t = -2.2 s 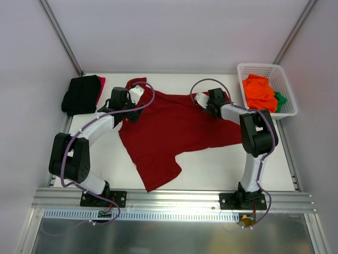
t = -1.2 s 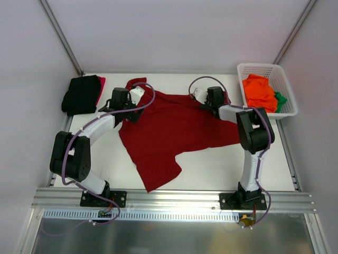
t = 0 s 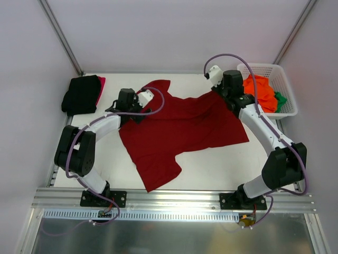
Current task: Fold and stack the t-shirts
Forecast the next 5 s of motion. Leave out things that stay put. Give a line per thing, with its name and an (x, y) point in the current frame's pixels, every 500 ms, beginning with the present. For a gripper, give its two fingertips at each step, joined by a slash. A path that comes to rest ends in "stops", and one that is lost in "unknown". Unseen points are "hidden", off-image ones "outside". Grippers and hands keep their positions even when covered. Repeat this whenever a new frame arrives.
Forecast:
dark red t-shirt: (174, 127) (174, 128) (173, 129) (173, 129) (173, 129) (172, 128) (171, 128) (167, 128) (166, 118) (163, 111) (166, 115)
robot's left gripper: (129, 102)/(141, 115) (147, 86)/(153, 101) (141, 69)/(152, 81) (142, 84)/(153, 95) (143, 86)/(154, 96) (145, 90)/(148, 93) (144, 95)/(144, 95) (136, 82)/(136, 83) (117, 72)/(118, 72) (87, 72)/(88, 73) (66, 81)/(67, 81)
robot's right gripper: (227, 88)/(227, 88) (223, 97)/(223, 97) (219, 104)/(219, 104) (215, 105)/(215, 105) (215, 106)/(215, 106) (215, 107)/(215, 107) (215, 109)/(215, 109) (217, 107)/(217, 107) (249, 91)/(249, 91) (270, 89)/(270, 89) (294, 89)/(294, 89)

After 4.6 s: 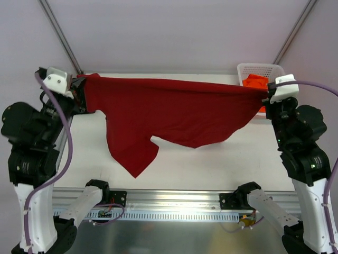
dark red t-shirt: (164, 112) (167, 116) (168, 98) (172, 65) (285, 111) (273, 131) (238, 140) (249, 129) (243, 136) (228, 148) (226, 149)
robot's left gripper: (82, 76)/(83, 77) (62, 78)/(63, 79) (56, 46)/(57, 46) (12, 15)/(13, 15) outside (135, 79)/(152, 94) (191, 119)/(197, 137) (194, 132)/(198, 149) (202, 125)/(205, 143) (205, 131)/(206, 149) (184, 147)/(182, 164)
robot's right gripper: (273, 91)/(273, 91) (295, 88)/(295, 88) (296, 70)/(296, 70) outside outside (289, 58)/(289, 58) (267, 67)/(267, 67) (291, 52)/(291, 52) (249, 85)/(249, 85) (242, 99)/(242, 99) (242, 94)/(242, 94)

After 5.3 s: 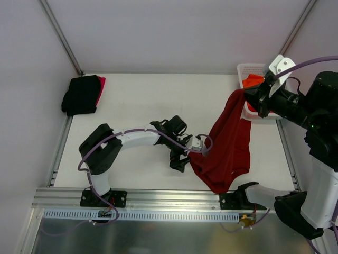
dark red t-shirt: (226, 147) (226, 148) (224, 147) (217, 141) (189, 119) (172, 107) (177, 104) (178, 109) (180, 119) (181, 106) (182, 88)
robot's left gripper: (187, 156)/(184, 171) (195, 142)/(196, 159) (202, 153)/(202, 153) (181, 125)/(181, 125) (145, 88)/(146, 89) (102, 61)/(103, 62) (75, 61)/(76, 61) (91, 46)/(92, 46) (128, 75)/(128, 75) (105, 28)/(106, 28) (83, 48)/(84, 48)
robot's right gripper: (240, 91)/(240, 91) (245, 93)/(245, 93) (247, 93)/(247, 93) (245, 95)/(245, 95) (245, 92)/(245, 92) (269, 84)/(269, 84) (294, 81)/(294, 81) (290, 68)/(290, 68) (249, 86)/(249, 86) (271, 59)/(271, 59) (289, 65)/(289, 65)

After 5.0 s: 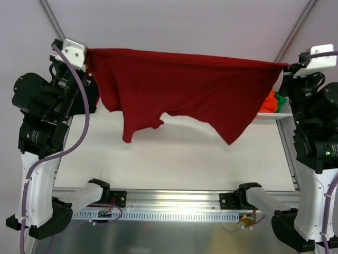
dark red t-shirt: (182, 88) (182, 108) (183, 131) (176, 125) stops
robot's left gripper: (83, 48)/(84, 48) (33, 47)/(34, 47) (113, 65)/(113, 65) (133, 80)/(133, 80) (135, 79)/(135, 79) (131, 77)/(131, 77) (116, 58)/(131, 65) (114, 66)/(130, 76) (131, 125)/(143, 132) (109, 138)/(124, 141) (106, 149)/(115, 142)
robot's right gripper: (289, 65)/(289, 65) (337, 82)/(337, 82) (268, 71)/(268, 71) (237, 90)/(237, 90) (231, 98)/(231, 98) (230, 89)/(230, 89) (229, 69)/(245, 65) (222, 86)/(237, 82) (214, 124)/(226, 123) (239, 136)/(252, 141) (243, 145)/(254, 149)

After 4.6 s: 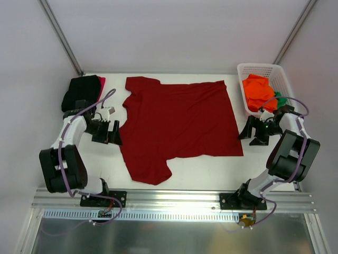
dark red t-shirt: (175, 125) (176, 125) (176, 125) (176, 125) (173, 127) (168, 129) (161, 131) stops
robot's left gripper: (109, 142)/(122, 144) (108, 148)/(115, 140) (120, 142)/(127, 137) (126, 141)/(132, 137) (125, 144)/(125, 144) (110, 148)/(110, 147) (97, 141)/(110, 139) (88, 128)/(104, 128) (87, 126)/(103, 126) stops
robot's right gripper: (238, 138)/(250, 144) (243, 145)/(253, 150) (237, 141)/(244, 145) (235, 141)/(238, 143) (238, 142)/(238, 142) (238, 143)/(239, 143) (230, 138)/(236, 140) (201, 152)/(206, 148) (216, 156)/(223, 147) (220, 156)/(227, 146) (215, 143)/(221, 132)

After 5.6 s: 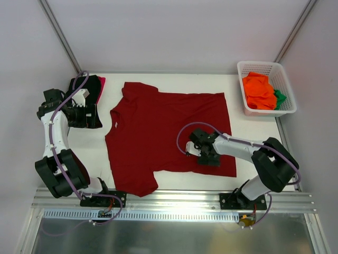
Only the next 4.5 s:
robot's left gripper: (86, 124)/(102, 125) (86, 124)/(102, 125) (87, 101)/(105, 104) (110, 85)/(126, 88) (110, 84)/(125, 86) (116, 81)/(131, 83) (125, 80)/(139, 81) (131, 83)/(143, 85) (121, 89)/(135, 92) (125, 89)/(135, 90)
robot's right gripper: (218, 162)/(219, 148) (222, 166)/(224, 151) (222, 109)/(238, 98) (216, 91)/(231, 88) (220, 101)/(236, 102) (218, 104)/(234, 105) (215, 106)/(229, 109) (212, 105)/(226, 107) (210, 104)/(224, 106) (209, 104)/(223, 106)

